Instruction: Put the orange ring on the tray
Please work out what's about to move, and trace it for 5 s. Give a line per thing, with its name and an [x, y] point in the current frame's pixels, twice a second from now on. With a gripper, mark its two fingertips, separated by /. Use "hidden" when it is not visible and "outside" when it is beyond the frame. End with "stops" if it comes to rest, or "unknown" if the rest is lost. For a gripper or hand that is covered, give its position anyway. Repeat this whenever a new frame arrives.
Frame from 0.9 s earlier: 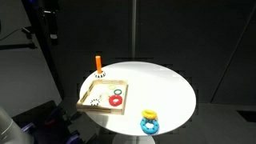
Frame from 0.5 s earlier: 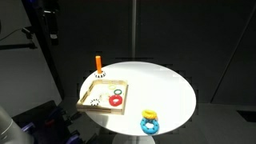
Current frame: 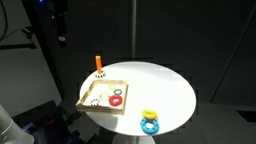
gripper: [62, 48]/[60, 44] [87, 52]/[83, 47] [106, 64]/[101, 57] [113, 71]/[107, 64] [116, 75]/[111, 68] [128, 91]/[125, 81] [141, 104]/[138, 93] [147, 116]/[145, 104] [151, 125]/[149, 112] [152, 124]/[150, 113] [151, 122]/[149, 111]

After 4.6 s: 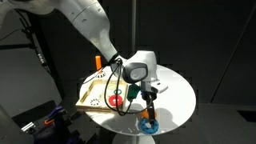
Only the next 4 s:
orange ring: [149, 114] [150, 115] [150, 115] [148, 102] [134, 87] [122, 94] [115, 103] stops
gripper: [152, 124]/[150, 113] [151, 123]/[149, 112] [151, 123]/[150, 118] [151, 108]/[150, 105] [137, 90]/[136, 88] [118, 86]/[118, 84] [110, 88]/[109, 82] [104, 84]/[103, 78] [107, 77]/[106, 71]

